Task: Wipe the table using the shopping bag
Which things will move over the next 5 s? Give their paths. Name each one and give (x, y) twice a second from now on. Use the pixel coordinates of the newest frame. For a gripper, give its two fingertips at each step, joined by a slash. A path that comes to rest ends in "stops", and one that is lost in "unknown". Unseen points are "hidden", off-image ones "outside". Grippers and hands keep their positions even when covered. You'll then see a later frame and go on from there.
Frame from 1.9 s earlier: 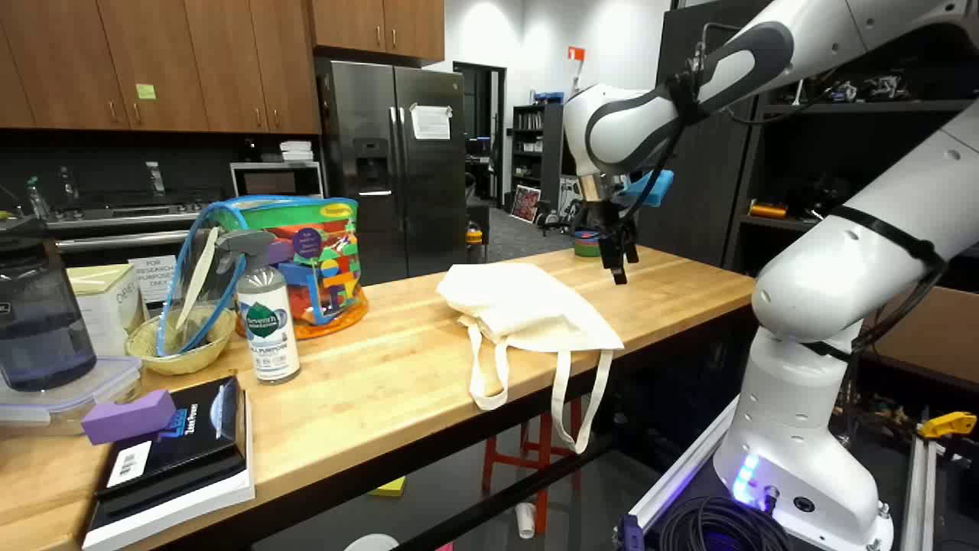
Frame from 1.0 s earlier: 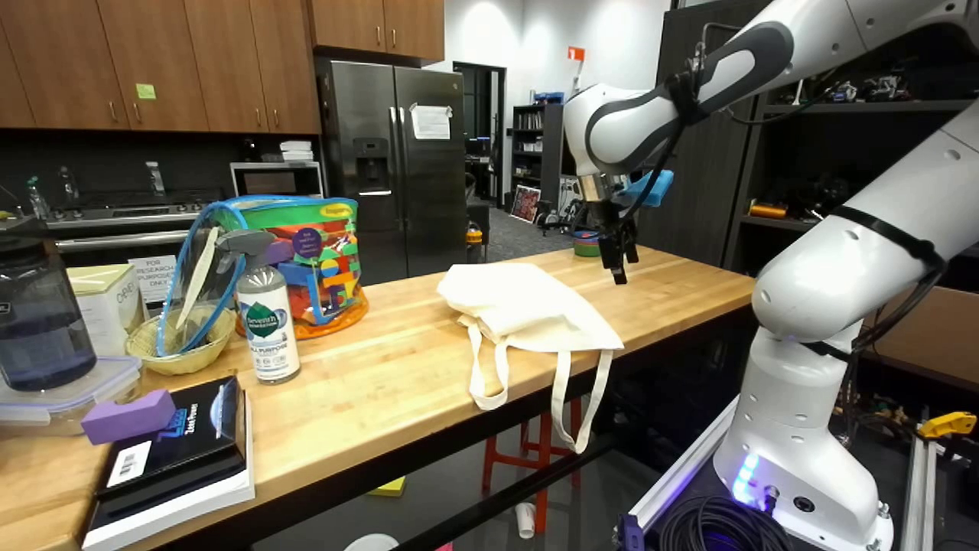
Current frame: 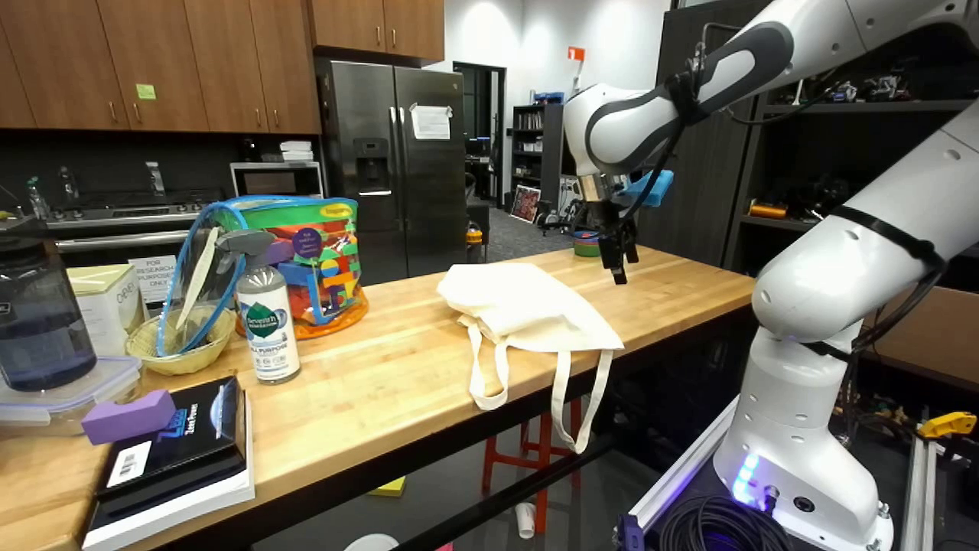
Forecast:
cream canvas shopping bag: (531, 312) (531, 312) (531, 312) (531, 312) (531, 312) (531, 312) (531, 312) (533, 312) (546, 308) (563, 305) (589, 305)
gripper: (632, 265)/(622, 285) (630, 264)/(620, 285) (608, 273)/(595, 297) (582, 280)/(568, 306) (562, 295)/(552, 326) (558, 303)/(551, 337) (553, 318)/(551, 335) (554, 326)/(554, 327) (577, 320)/(576, 320) (597, 310)/(597, 310) (628, 301)/(628, 301)

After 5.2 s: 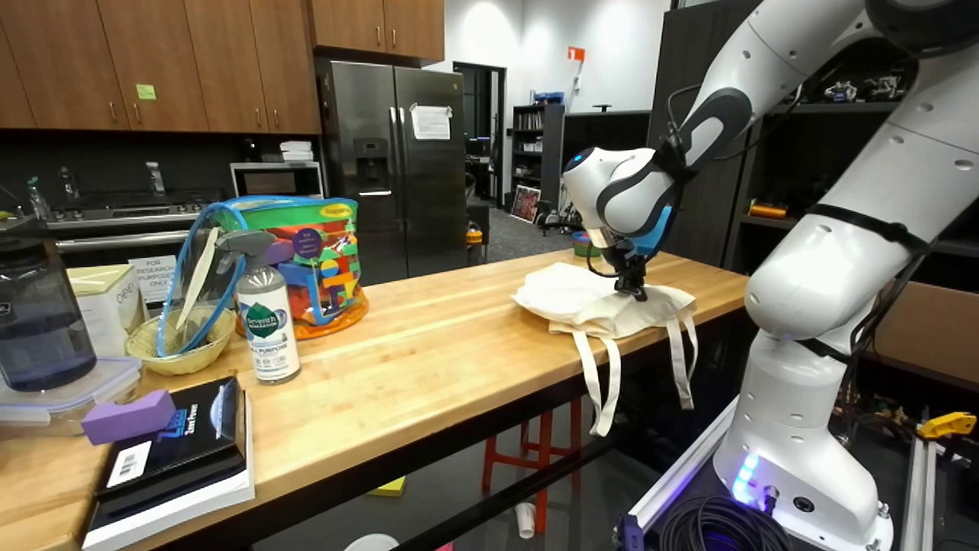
cream canvas shopping bag: (601, 305) (614, 302) (605, 296) (589, 291) (566, 285) (540, 281) (517, 281) (496, 280) (496, 277) (501, 276) (519, 279)
gripper: (643, 299)/(642, 300) (659, 290)/(659, 291) (641, 281)/(641, 281) (622, 273)/(622, 273) (588, 262)/(588, 262) (554, 254)/(554, 255) (528, 250)/(528, 251) (509, 244)/(509, 244) (510, 231)/(510, 232) (517, 218)/(517, 219) (536, 219)/(536, 220)

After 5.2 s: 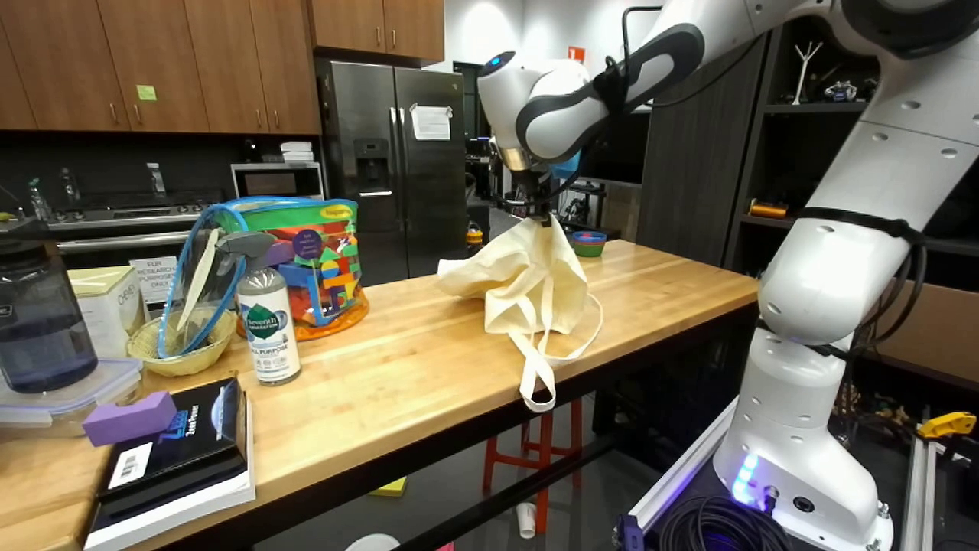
cream canvas shopping bag: (526, 280) (567, 287) (601, 294) (618, 294) (615, 290) (608, 286) (593, 280) (574, 274) (542, 273) (500, 276) (457, 279)
gripper: (548, 224)/(548, 225) (585, 238)/(585, 238) (632, 253)/(632, 254) (657, 255)/(656, 255) (645, 258)/(644, 259) (633, 254)/(633, 255) (620, 240)/(619, 240) (594, 232)/(594, 232) (553, 225)/(552, 225) (511, 220)/(510, 220) (466, 216)/(465, 216)

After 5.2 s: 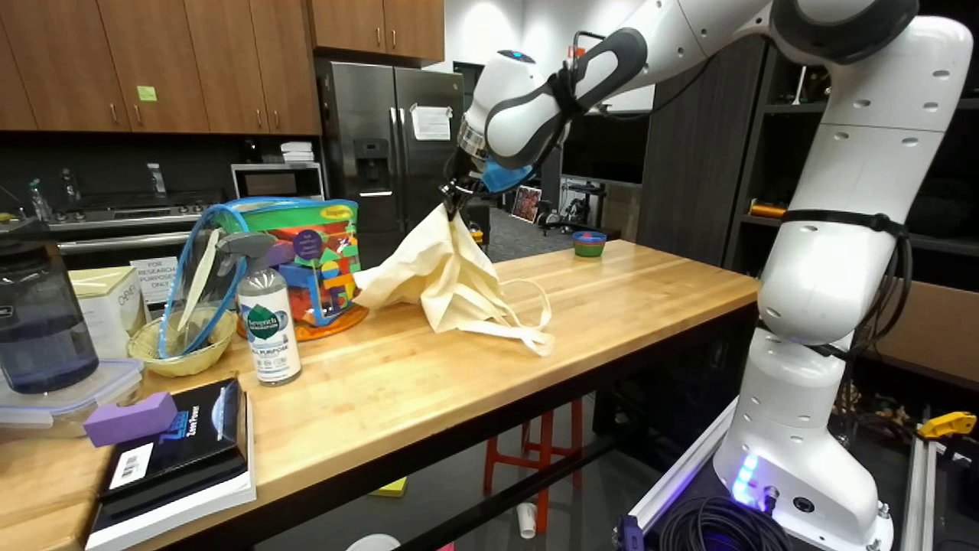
cream canvas shopping bag: (441, 280) (453, 300) (486, 306) (532, 306) (571, 305) (592, 301) (596, 294) (598, 287) (573, 275) (541, 264) (508, 261)
gripper: (448, 218)/(448, 218) (469, 256)/(469, 256) (514, 270)/(514, 270) (565, 274)/(565, 274) (610, 279)/(609, 279) (633, 271)/(633, 272) (629, 254)/(629, 254) (617, 244)/(617, 244) (589, 228)/(588, 228) (549, 213)/(548, 213) (514, 208)/(514, 208)

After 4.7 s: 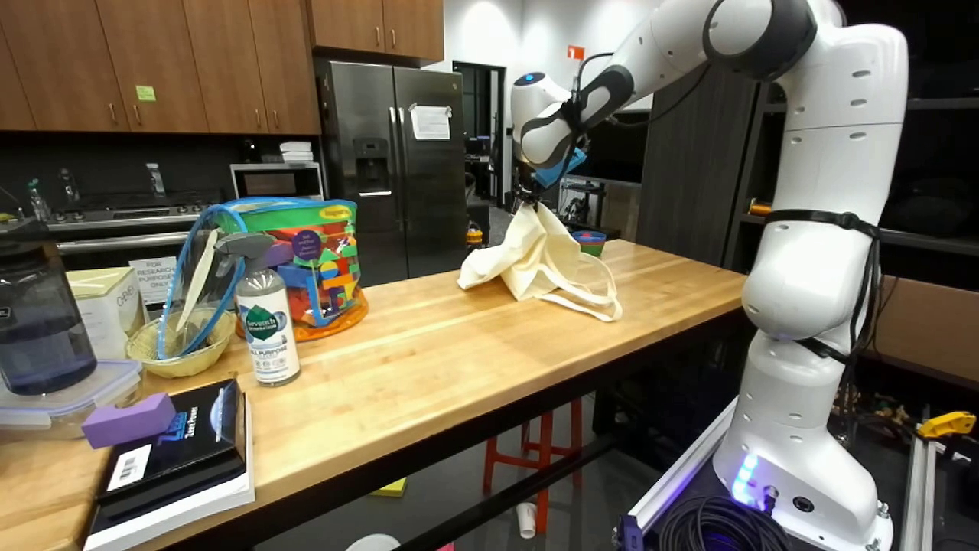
cream canvas shopping bag: (529, 260) (498, 262) (476, 267) (488, 279) (544, 288) (609, 289) (649, 287) (640, 281) (598, 273) (559, 267) (525, 263)
gripper: (536, 210)/(536, 210) (505, 209)/(505, 209) (480, 212)/(480, 213) (492, 229)/(492, 229) (569, 247)/(569, 247) (634, 252)/(633, 253) (685, 247)/(685, 248) (657, 230)/(657, 231) (604, 223)/(604, 223) (561, 211)/(561, 212) (514, 197)/(514, 197)

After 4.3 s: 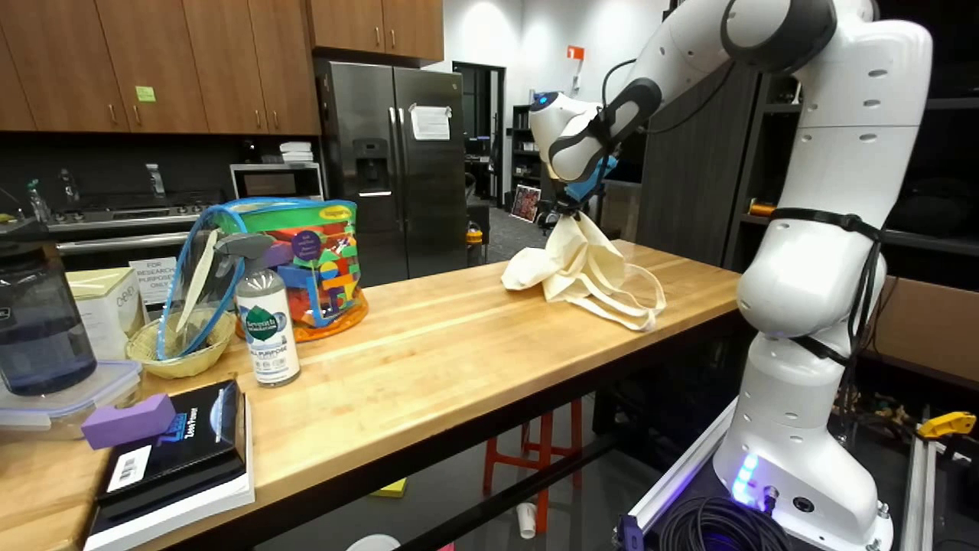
cream canvas shopping bag: (575, 269) (541, 265) (506, 260) (490, 262) (513, 274) (541, 282) (566, 285) (591, 287) (591, 284) (569, 277) (547, 270)
gripper: (579, 218)/(579, 219) (538, 202)/(537, 202) (495, 192)/(495, 193) (498, 193)/(498, 194) (532, 215)/(531, 216) (567, 236)/(567, 237) (601, 244)/(600, 245) (628, 246)/(628, 246) (621, 238)/(621, 238) (571, 223)/(571, 223) (557, 207)/(556, 208)

